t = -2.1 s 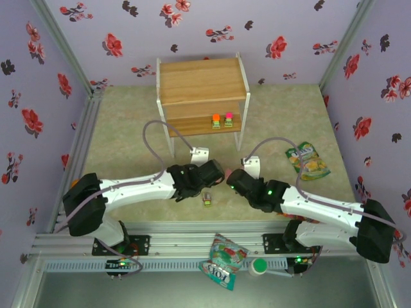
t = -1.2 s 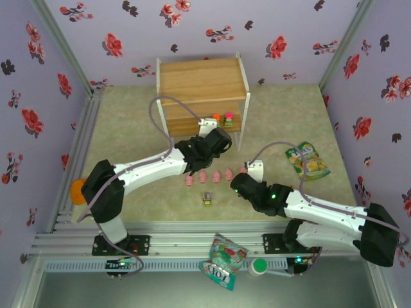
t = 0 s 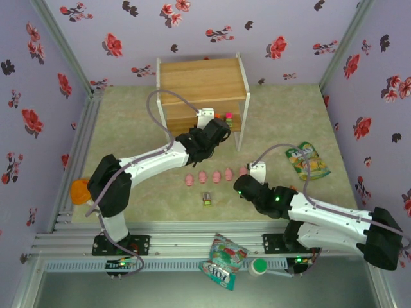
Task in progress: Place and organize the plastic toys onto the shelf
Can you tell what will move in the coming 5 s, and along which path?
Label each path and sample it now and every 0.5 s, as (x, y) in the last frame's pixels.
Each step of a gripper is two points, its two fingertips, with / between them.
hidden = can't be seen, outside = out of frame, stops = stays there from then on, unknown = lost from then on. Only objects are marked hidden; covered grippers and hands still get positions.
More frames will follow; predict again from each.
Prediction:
robot's left gripper: (201, 127)/(207, 127) (198, 126)/(204, 126) (197, 126)/(206, 126) (197, 126)/(207, 126) (197, 126)/(208, 126) (189, 128)/(200, 128) (178, 143)/(190, 144) (166, 161)/(179, 162) (154, 172)/(167, 173) stops
robot's right gripper: (243, 180)/(251, 180) (244, 180)/(252, 180) (244, 180)/(253, 180) (245, 180)/(253, 181) (244, 180)/(253, 181) (239, 181)/(250, 181) (224, 187)/(234, 186) (207, 193)/(218, 191) (200, 197)/(212, 195) (203, 198)/(216, 197) (203, 199)/(215, 199)

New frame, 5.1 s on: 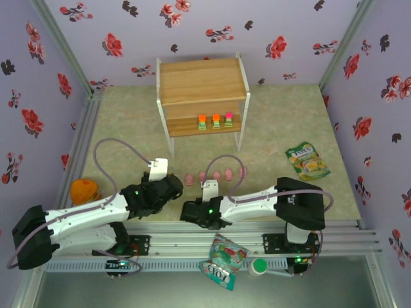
robot's left gripper: (154, 172)/(167, 173) (154, 173)/(167, 174) (154, 173)/(167, 174) (154, 173)/(167, 174) (154, 173)/(167, 174) (154, 173)/(167, 174) (154, 173)/(167, 174) (152, 172)/(165, 173) (155, 172)/(169, 174) (164, 175)/(177, 178) (165, 174)/(178, 177)
robot's right gripper: (204, 200)/(215, 199) (204, 202)/(213, 202) (203, 203)/(213, 202) (203, 203)/(212, 203) (203, 203)/(212, 203) (204, 203)/(212, 203) (205, 203)/(211, 202) (207, 199)/(213, 199) (211, 183)/(217, 183) (208, 164)/(214, 164) (201, 147)/(207, 147)

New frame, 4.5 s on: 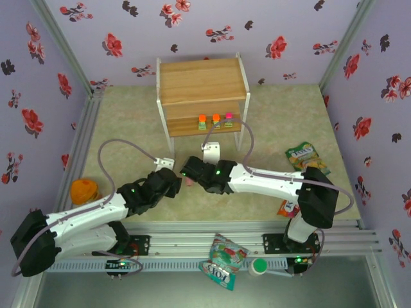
robot's right gripper: (208, 163)/(214, 163) (201, 147)/(207, 147) (192, 137)/(199, 137) (188, 131)/(194, 130) (186, 126)/(192, 126) (184, 126)/(190, 125) (184, 124)/(190, 124) (183, 124)/(191, 124) (183, 125)/(192, 124) stops

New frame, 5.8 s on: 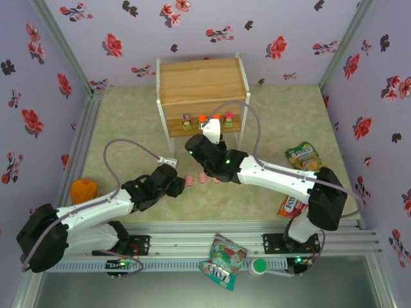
robot's left gripper: (168, 177)/(181, 180) (174, 180)/(187, 183) (177, 180)/(189, 185) stops
robot's right gripper: (203, 136)/(213, 135) (222, 155)/(232, 155) (238, 165)/(247, 166) (241, 169)/(250, 170) (239, 170)/(249, 172) (239, 172)/(249, 174) stops

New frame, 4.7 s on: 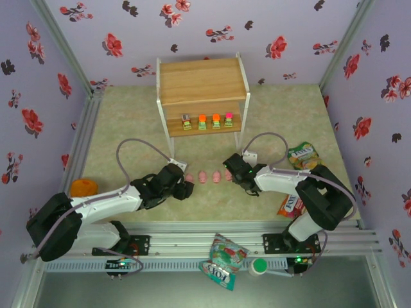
robot's right gripper: (240, 173)/(249, 175) (241, 174)/(248, 175) (243, 172)/(248, 173) (245, 167)/(251, 168) (249, 156)/(255, 157) (252, 144)/(257, 145) (251, 128)/(257, 129) (244, 111)/(251, 111) (237, 96)/(244, 96) (230, 88)/(237, 88) (232, 88)/(239, 87)

